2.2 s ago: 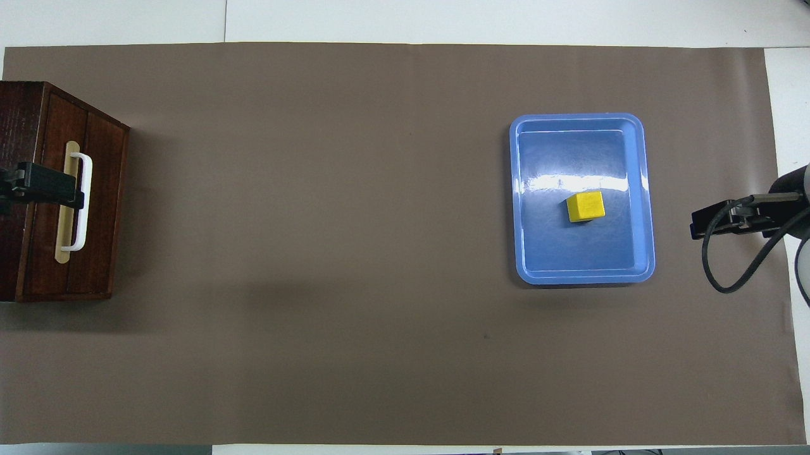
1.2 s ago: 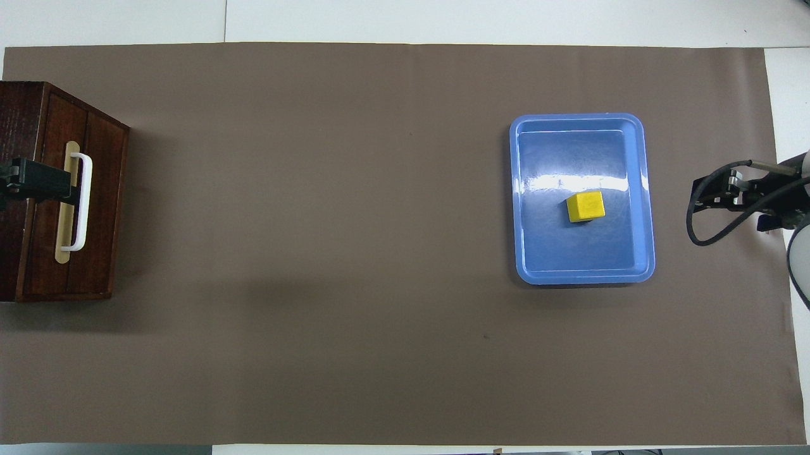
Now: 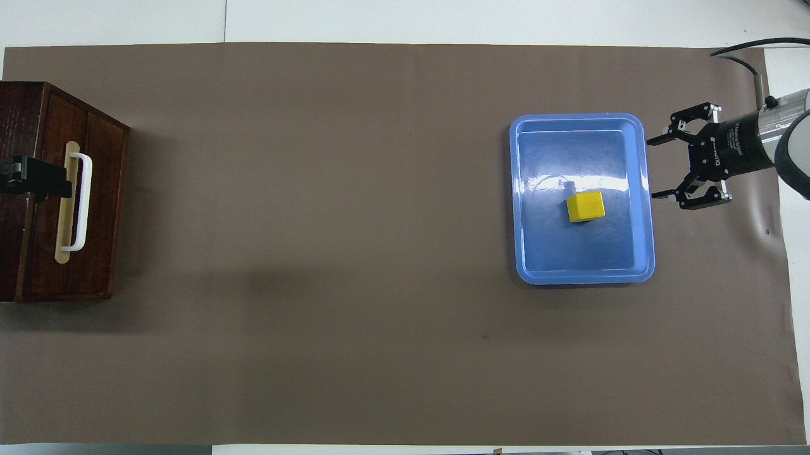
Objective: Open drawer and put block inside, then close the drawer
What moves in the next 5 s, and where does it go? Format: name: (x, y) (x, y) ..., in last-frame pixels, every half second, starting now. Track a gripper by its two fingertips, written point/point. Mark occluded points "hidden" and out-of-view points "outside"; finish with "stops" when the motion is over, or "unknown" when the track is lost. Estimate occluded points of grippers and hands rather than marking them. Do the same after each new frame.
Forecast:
yellow block: (585, 206) (585, 206) (585, 206) (585, 206) (585, 206) (585, 206) (585, 206) (585, 205) (586, 191) (590, 161) (503, 165)
wooden drawer with white handle: (43, 196) (43, 196) (43, 196) (43, 196) (43, 196) (43, 196) (49, 196) (70, 196) (90, 196) (105, 196) (106, 196)
robot's left gripper: (57, 189)/outside (122, 191)/(52, 184) (143, 181)/(79, 177) (129, 181)/(67, 180) (126, 184)/(66, 185) (135, 190)/(77, 189) (157, 183)/(100, 180) (191, 181)/(135, 179) (231, 184)/(177, 185) (254, 182)/(202, 187) (243, 170)/(187, 181)
robot's right gripper: (654, 193)/(649, 144) (625, 206)/(622, 161) (615, 213)/(610, 169) (606, 223)/(601, 180) (596, 222)/(592, 181) (592, 221)/(590, 181) (589, 221)/(587, 183) (585, 218)/(583, 192) (587, 211)/(585, 186) (591, 177)/(586, 148) (509, 179)/(501, 150)

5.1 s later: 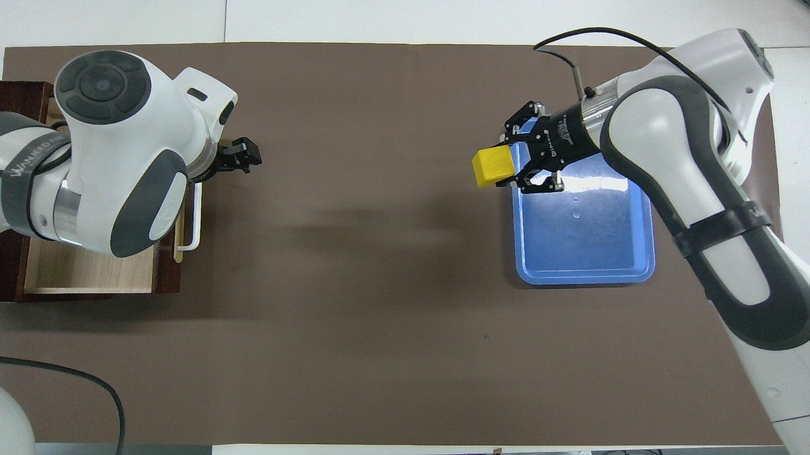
yellow block: (492, 166) (421, 176) (382, 177) (371, 174) (365, 176) (365, 176) (365, 176) (365, 176) (369, 181) (371, 185) (330, 173)
robot's left gripper: (242, 166)/(186, 180) (247, 144)/(214, 189) (263, 150)/(265, 204) (319, 161)/(329, 216) (342, 158)/(353, 213) (342, 143)/(358, 198) (354, 157)/(365, 211) (355, 162)/(362, 201) (356, 165)/(363, 201) (358, 168)/(363, 199) (328, 161)/(332, 193)
robot's right gripper: (499, 182)/(492, 153) (424, 194)/(418, 164) (388, 195)/(387, 164) (370, 195)/(371, 164) (370, 193)/(371, 162) (369, 194)/(369, 164) (369, 194)/(370, 164) (369, 197)/(369, 166) (373, 196)/(375, 155) (394, 186)/(399, 136) (398, 183)/(402, 134)

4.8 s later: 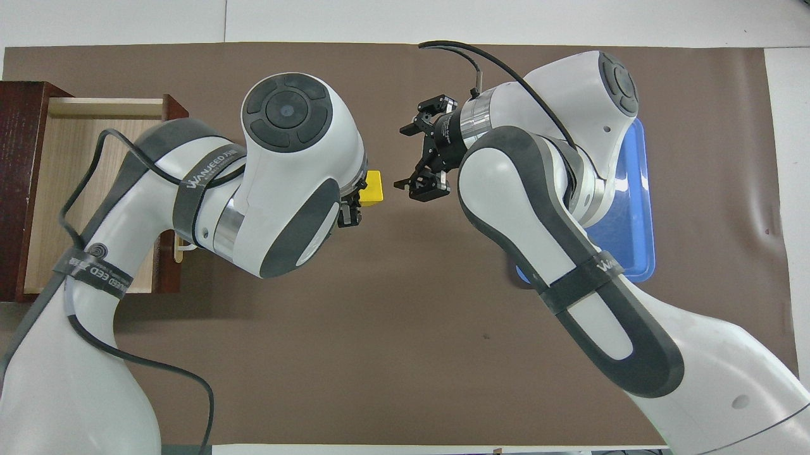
yellow block: (366, 187) (255, 150) (134, 156) (105, 180) (119, 193) (120, 198) (117, 200) (123, 204) (123, 205) (91, 200) hidden
wooden drawer with white handle: (106, 196) (106, 196) (106, 196) (106, 196) (106, 196) (106, 196) (106, 196) (106, 196) (105, 196) (88, 193) (61, 194)
robot's left gripper: (350, 171)/(354, 202) (232, 129)/(235, 164) (100, 132)/(98, 168) (82, 161)/(79, 194) (105, 177)/(103, 207) (97, 164)/(89, 214) (165, 150)/(161, 207) (186, 169)/(184, 221) (180, 168)/(179, 219) (144, 154)/(142, 207) (93, 152)/(89, 206)
robot's right gripper: (398, 183)/(403, 134) (400, 182)/(405, 133) (460, 177)/(457, 127) (575, 187)/(548, 136) (666, 189)/(617, 152) (728, 194)/(662, 181) (725, 198)/(661, 197) (736, 195)/(670, 200) stops

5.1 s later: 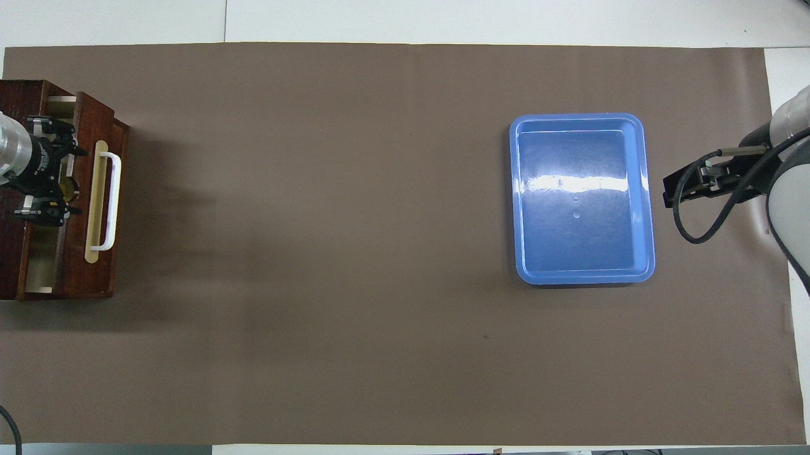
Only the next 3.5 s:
robot's left gripper: (75, 154)/(70, 208) (44, 161)/(35, 215) (51, 167)/(33, 220) (46, 187)/outside (107, 219)/(43, 242) (103, 214)/(37, 224) (101, 218)/(33, 223) (98, 216)/(30, 221)

